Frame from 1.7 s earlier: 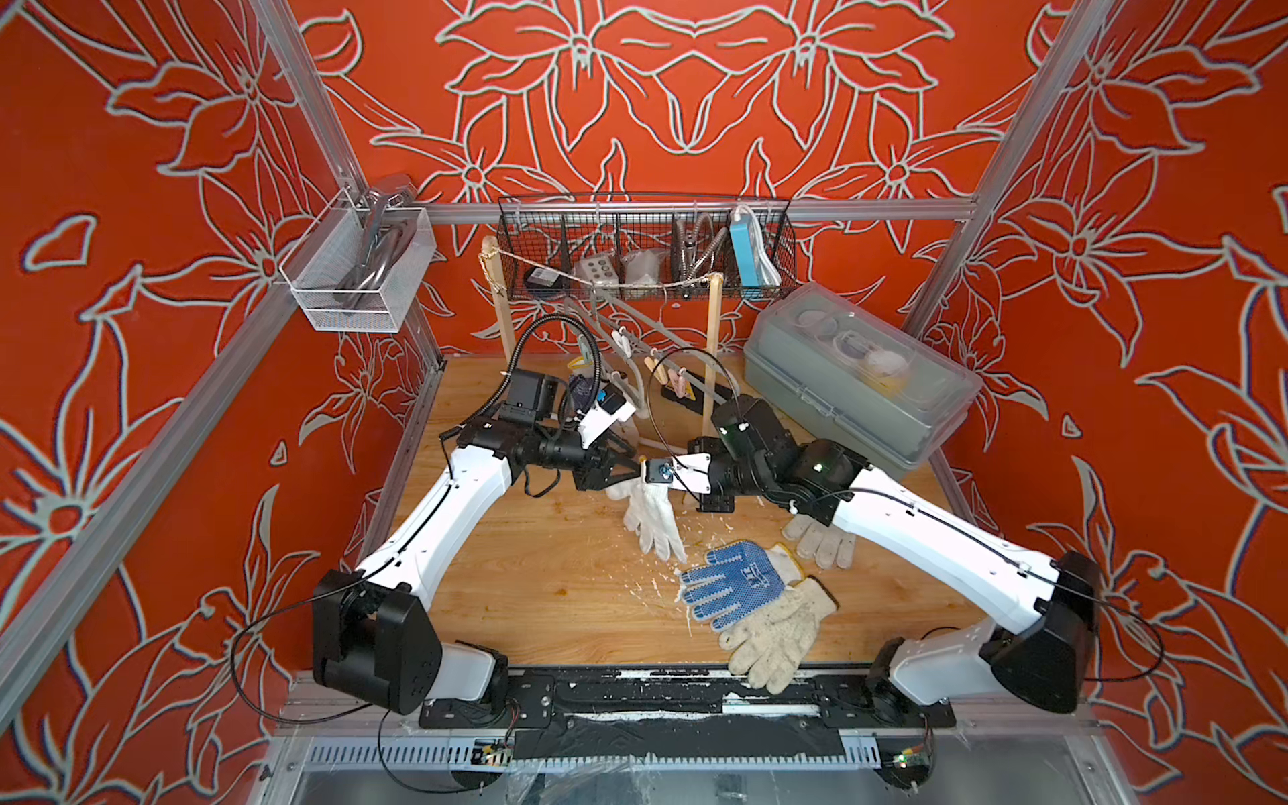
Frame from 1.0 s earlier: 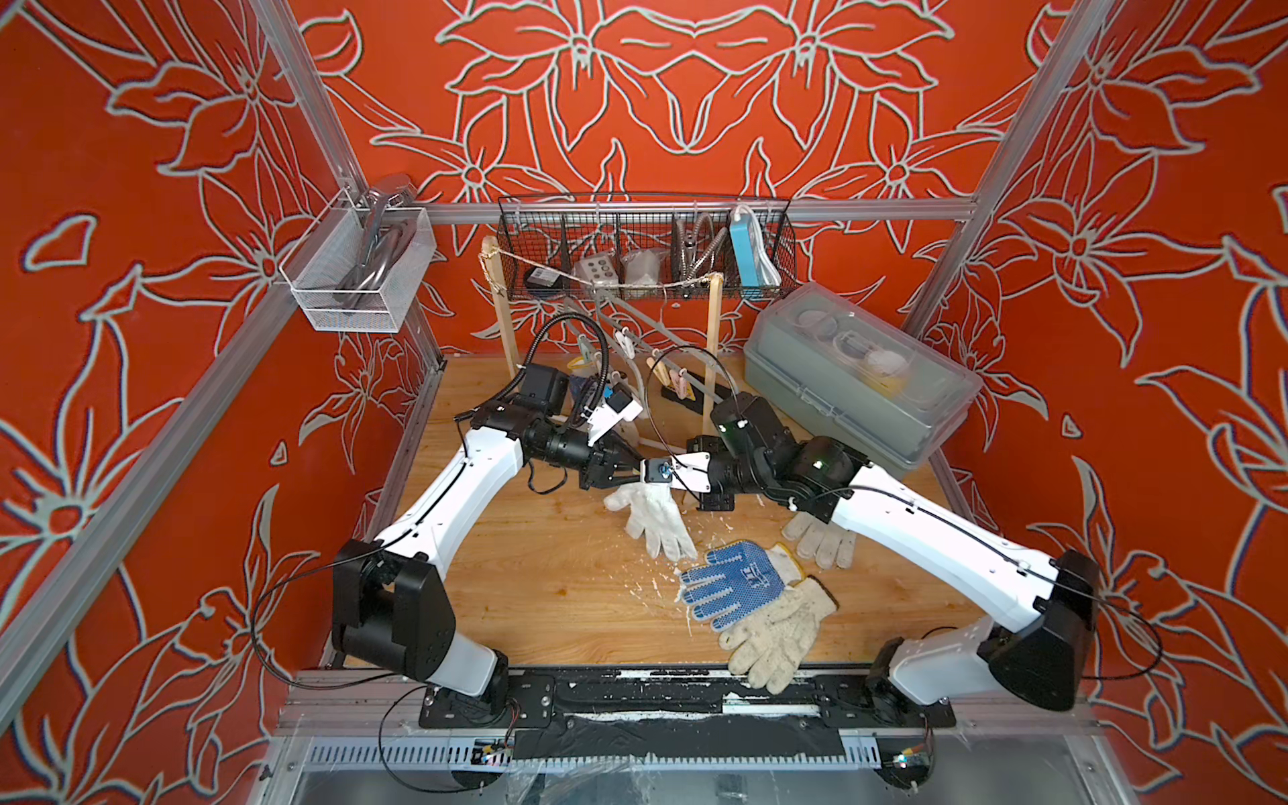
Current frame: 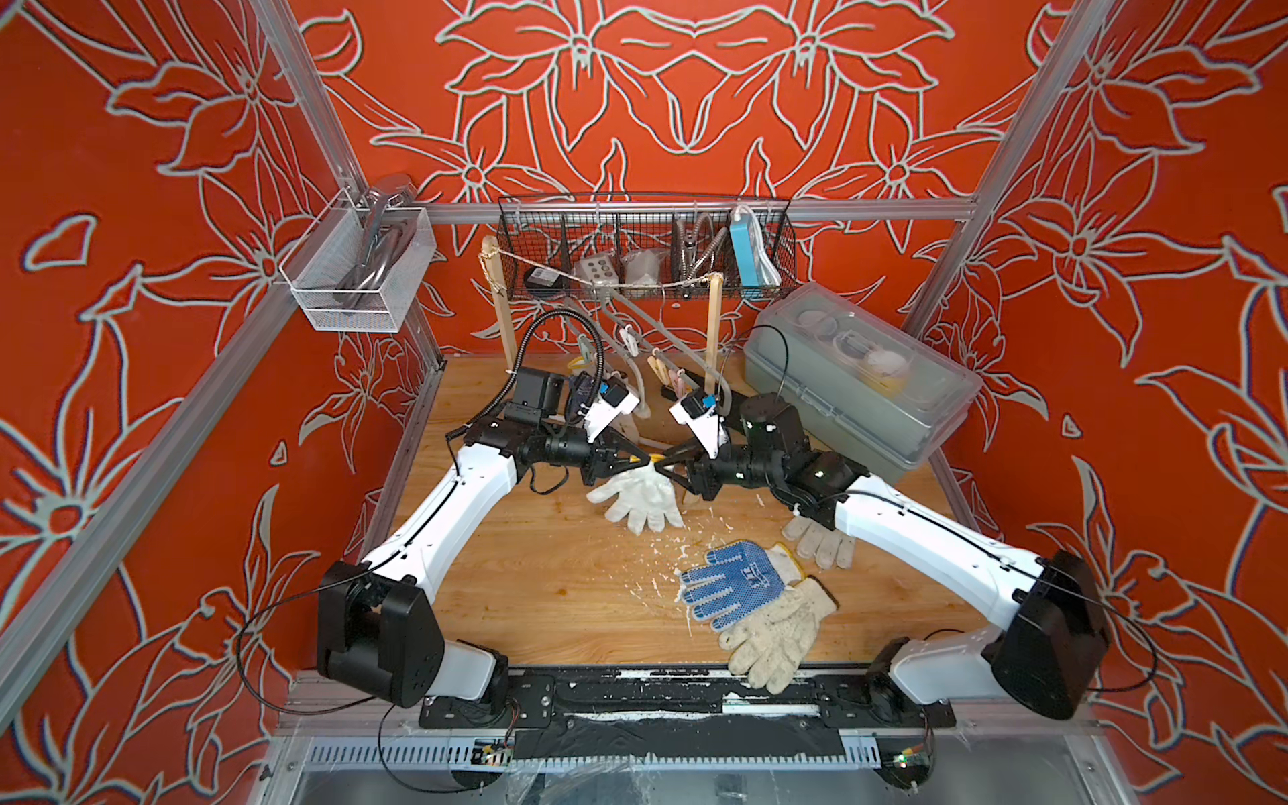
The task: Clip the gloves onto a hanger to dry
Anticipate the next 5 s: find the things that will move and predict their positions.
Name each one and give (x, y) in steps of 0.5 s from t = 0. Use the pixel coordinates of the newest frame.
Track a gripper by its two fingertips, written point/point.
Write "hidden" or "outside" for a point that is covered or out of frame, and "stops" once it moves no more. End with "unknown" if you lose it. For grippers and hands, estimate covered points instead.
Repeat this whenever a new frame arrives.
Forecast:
white glove with yellow cuff: (638, 495) (647, 485) (655, 482) (658, 482) (658, 480) (656, 473) (648, 461) (644, 451) stops
robot's left gripper: (648, 459)/(648, 460) (625, 441)/(635, 457) (611, 396)/(626, 404) (612, 382)/(628, 388) (620, 381)/(625, 383) (622, 391)/(625, 395) (622, 400)/(625, 404) (623, 403)/(625, 407) stops
robot's right gripper: (656, 467)/(664, 457) (659, 462)/(660, 461) (661, 456)/(662, 455) (664, 459)/(665, 457) (664, 455)/(665, 454) (656, 446)/(656, 445) (645, 436)/(646, 434) (641, 424)/(642, 422) (638, 423)/(639, 422) (637, 417)/(638, 415) (635, 416)/(638, 410)

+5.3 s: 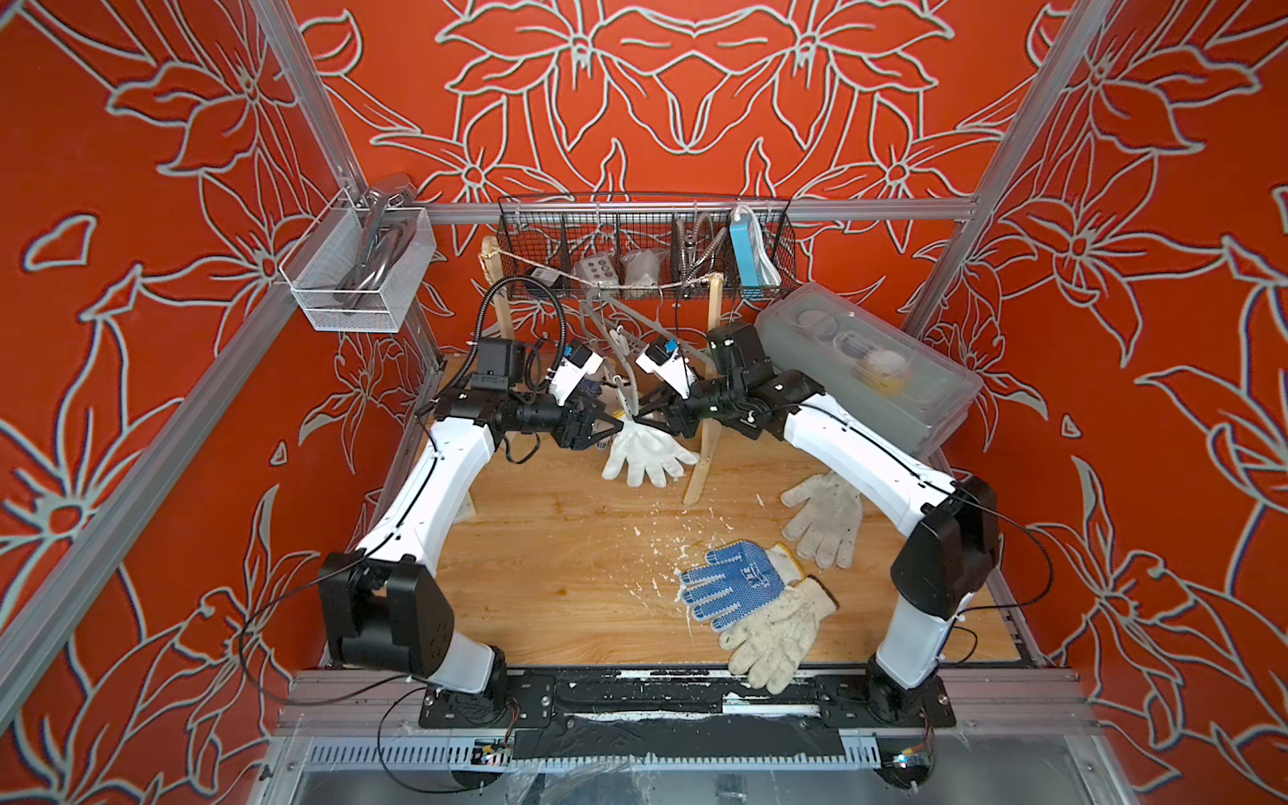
white glove with yellow cuff: (646, 449) (637, 437) (629, 426) (617, 430) (605, 435) (602, 439) (596, 435) (592, 433) (580, 430) (573, 426) (569, 426)
grey clip hanger: (608, 356) (608, 353) (605, 350) (596, 351) (587, 352) (584, 352) (580, 352) (578, 352) (570, 351) stops
robot's left gripper: (605, 408)/(621, 426) (578, 387)/(607, 393) (602, 366)/(637, 367) (597, 365)/(633, 365) (587, 378)/(620, 380) (580, 380)/(611, 383) (566, 379)/(592, 387) (544, 381)/(562, 389) (546, 373)/(548, 374) (531, 369)/(534, 370) (524, 369)/(527, 370)
robot's right gripper: (634, 418)/(641, 404) (647, 424)/(659, 401) (651, 426)/(665, 401) (622, 434)/(634, 406) (597, 446)/(608, 419) (585, 443)/(595, 415) (584, 452)/(595, 422) (606, 447)/(618, 416) (634, 442)/(648, 412) (675, 438)/(692, 411) (707, 447)/(726, 421)

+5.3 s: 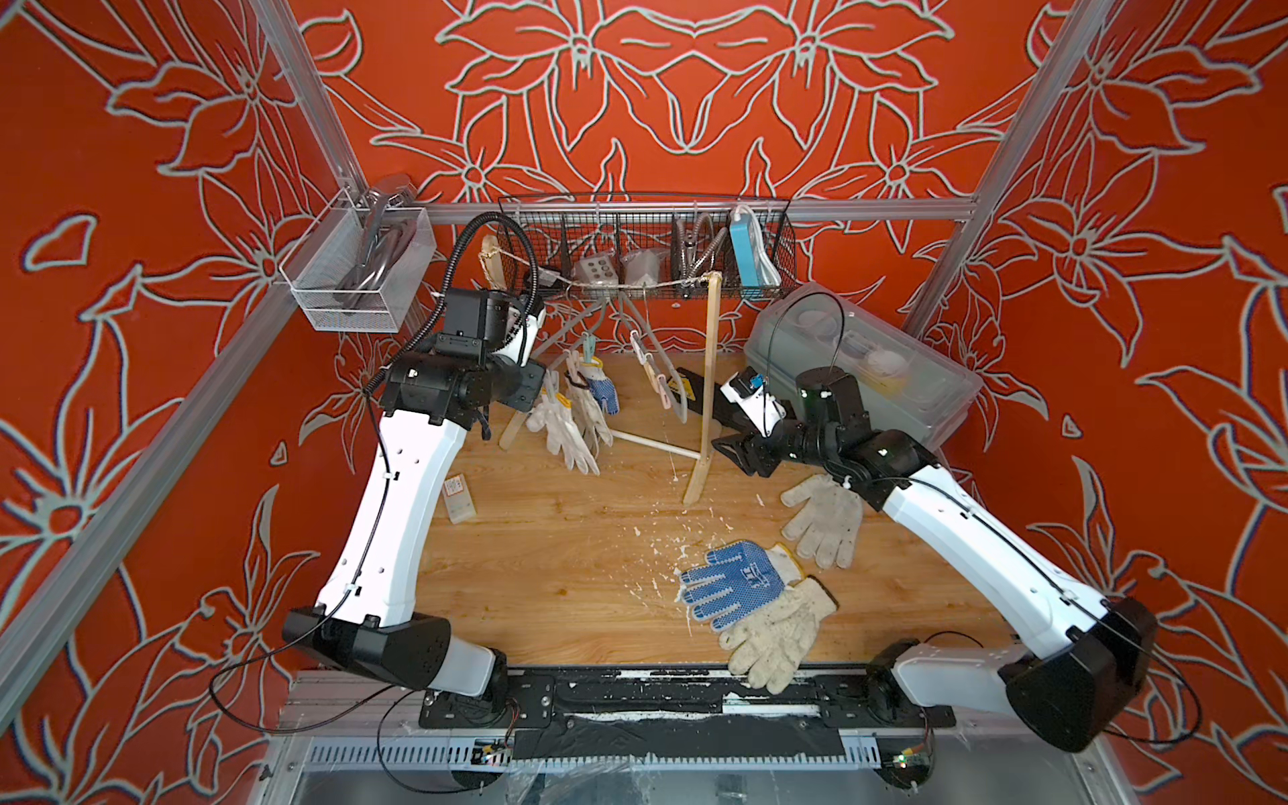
white glove with yellow cuff: (563, 427) (571, 429) (570, 431) (570, 431) (570, 431) (568, 429) (567, 430) (571, 448) (571, 483) (574, 501) (580, 498)
blue and white glove: (592, 400) (600, 405) (600, 405) (600, 405) (600, 405) (598, 405) (598, 405) (599, 418) (598, 441) stops
grey clip hanger: (560, 350) (561, 352) (561, 352) (561, 352) (561, 352) (560, 352) (560, 352) (560, 370) (557, 406) (557, 427) (561, 427)
grey clip hanger: (652, 358) (646, 360) (643, 362) (644, 362) (658, 358) (653, 360) (650, 360) (644, 375) (650, 402) (648, 419) (642, 419)
wooden drying rack with string: (606, 374) (606, 374) (606, 374) (606, 374) (606, 374) (607, 373) (608, 376) (604, 390) (600, 416) (598, 431) (598, 431)
robot's left gripper: (521, 371)/(524, 372) (503, 352)/(542, 364) (437, 330)/(485, 332) (467, 329)/(505, 330) (489, 312)/(520, 317) (503, 311)/(510, 312) (503, 315)/(507, 316) (489, 344)/(494, 345) (474, 390)/(479, 390) (459, 402)/(489, 401) (465, 472)/(508, 461)
robot's right gripper: (714, 443)/(735, 419) (719, 440)/(743, 418) (729, 447)/(753, 425) (746, 460)/(773, 438) (750, 461)/(777, 438) (747, 463)/(773, 441) (748, 464)/(772, 442) (744, 466)/(769, 444) (761, 509)/(786, 494) (783, 572)/(810, 571) (779, 568)/(803, 569)

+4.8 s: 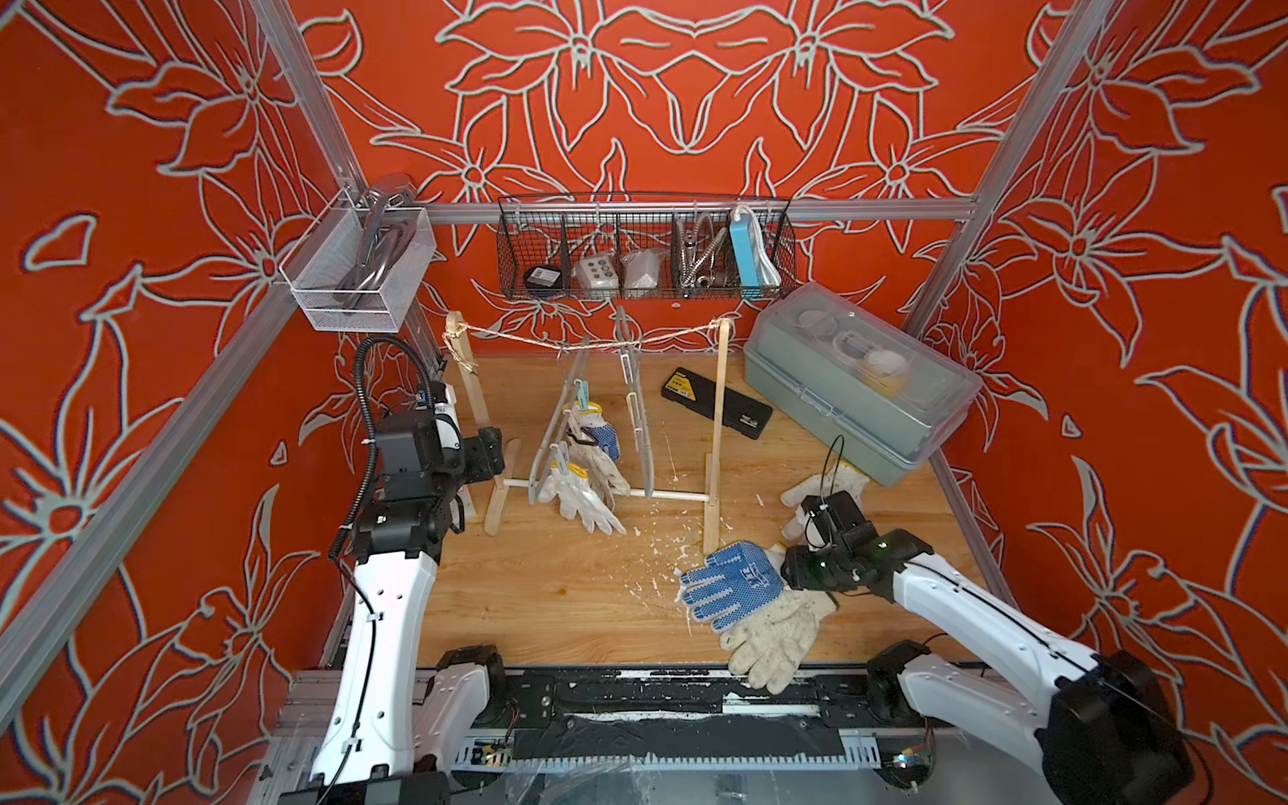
white glove with yellow cuff: (578, 497) (584, 499) (582, 499) (597, 489) (622, 471) (616, 483) (612, 483) (603, 488) (594, 494) stops
blue dotted glove: (737, 580) (737, 580) (748, 541) (746, 512) (735, 489) stops
blue and white glove: (596, 451) (596, 451) (596, 449) (585, 450) (567, 451) (563, 449) (576, 455) (584, 455) (593, 455) stops
grey clip hanger: (560, 427) (563, 427) (563, 427) (567, 417) (574, 400) (576, 405) (574, 411) (571, 416) (568, 421) stops
grey clip hanger: (638, 419) (648, 419) (649, 419) (649, 418) (648, 417) (660, 411) (668, 413) (664, 415) stops
robot's left gripper: (455, 440)/(499, 433) (506, 515)/(545, 503) (550, 561)/(584, 555) (606, 548)/(637, 555) (593, 505)/(627, 510) (574, 418)/(617, 424) (629, 389)/(670, 398) (611, 416)/(645, 428) (551, 426)/(586, 441) (567, 395)/(602, 405) (601, 453)/(631, 462)
robot's right gripper: (784, 572)/(809, 573) (783, 568)/(795, 568) (782, 517)/(783, 517) (773, 482)/(775, 480) (759, 468)/(760, 466) (741, 471)/(742, 469) stops

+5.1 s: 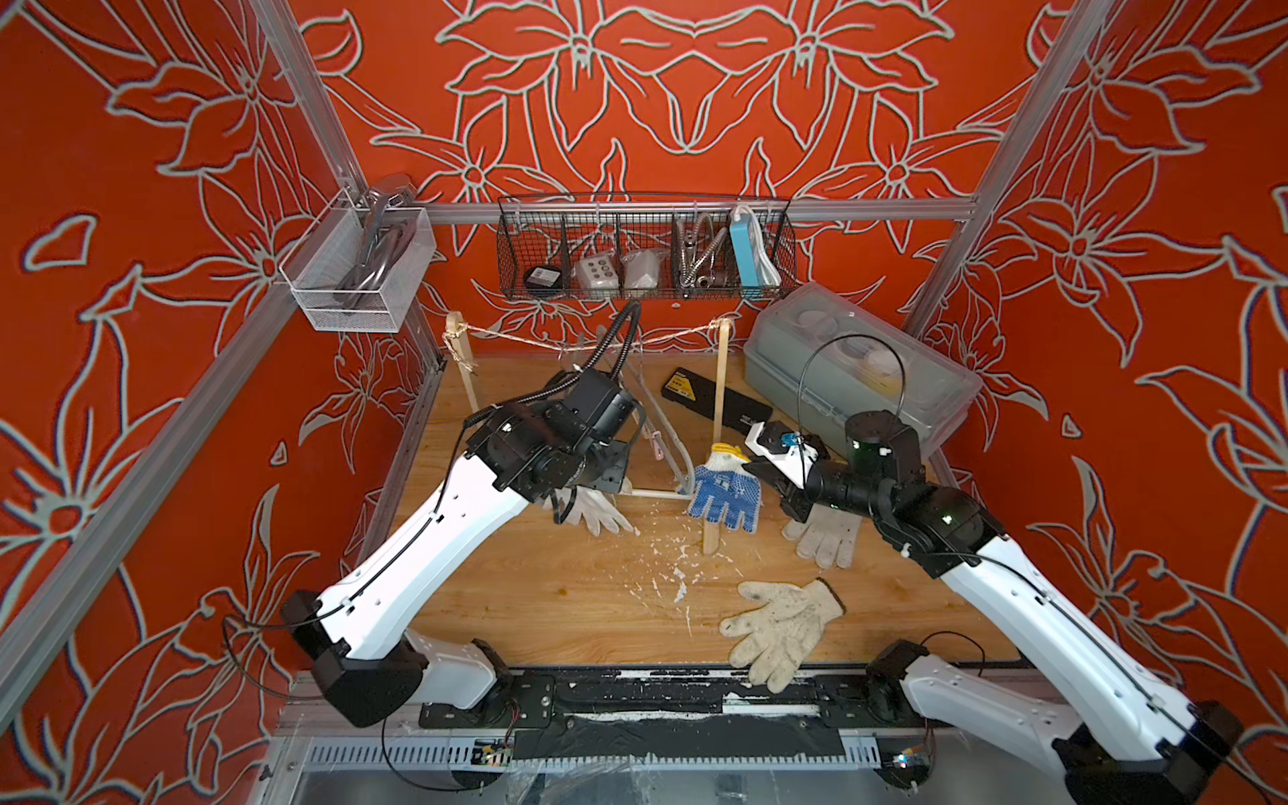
white glove with yellow cuff: (590, 499) (561, 505) (568, 494) (573, 476) (572, 477) (579, 477) (583, 474) (578, 473) (558, 468) (526, 454) (522, 450)
blue dotted glove: (724, 489) (718, 485) (711, 484) (703, 478) (695, 459) (688, 442) (680, 420) (667, 411) stops
grey clip hanger: (567, 427) (557, 419) (557, 412) (553, 397) (546, 395) (545, 396) (547, 396) (543, 394) (532, 381) (519, 360) (521, 361)
grey clip hanger: (658, 419) (646, 421) (637, 409) (646, 395) (654, 393) (654, 394) (649, 394) (642, 392) (634, 388) stops
robot's left gripper: (589, 456)/(618, 464) (558, 432)/(588, 432) (589, 411)/(616, 409) (616, 396)/(642, 394) (620, 401)/(648, 397) (618, 399)/(646, 395) (629, 395)/(659, 394) (597, 383)/(629, 383) (585, 352)/(619, 353) (550, 348)/(586, 347) (527, 348)/(564, 345)
robot's right gripper: (743, 465)/(744, 463) (743, 462)/(744, 460) (731, 468)/(733, 465) (720, 453)/(722, 452) (713, 434)/(715, 432) (704, 416)/(706, 415) (690, 390)/(692, 389) (672, 384)/(673, 382) stops

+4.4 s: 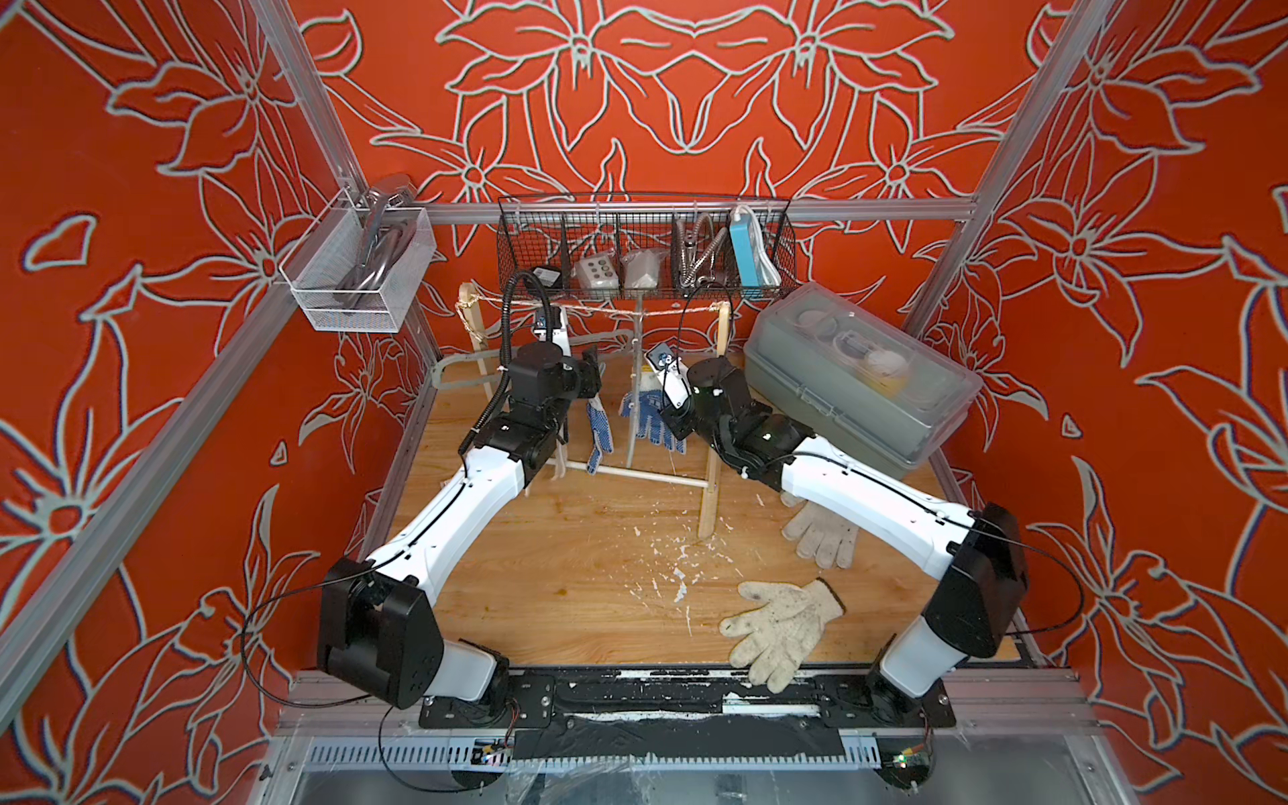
white glove with yellow cuff: (527, 455) (523, 451) (519, 446) (515, 443) (517, 430) (517, 428) (518, 427) (518, 429) (519, 430) (524, 435) (531, 443)
blue dotted glove: (654, 411) (658, 409) (663, 408) (666, 407) (662, 401) (673, 405) stops
grey clip hanger: (636, 388) (632, 389) (629, 390) (630, 388) (638, 383) (657, 379) (667, 377) (663, 378) (659, 380) stops
robot's left gripper: (557, 348)/(593, 348) (528, 349)/(565, 345) (555, 359)/(589, 358) (591, 371)/(624, 372) (612, 379)/(644, 380) (642, 385)/(668, 388) (678, 382)/(702, 387) (658, 389)/(688, 396) (624, 377)/(655, 385) (613, 364)/(644, 367) (624, 351)/(656, 351)
robot's right gripper: (667, 384)/(668, 382) (666, 387)/(667, 385) (674, 387)/(676, 386) (685, 379)/(687, 378) (673, 368)/(675, 367) (667, 377)/(669, 375) (696, 376)/(698, 375) (697, 383)/(699, 381) (692, 387)/(693, 386) (689, 372)/(691, 371) (693, 372)/(695, 371)

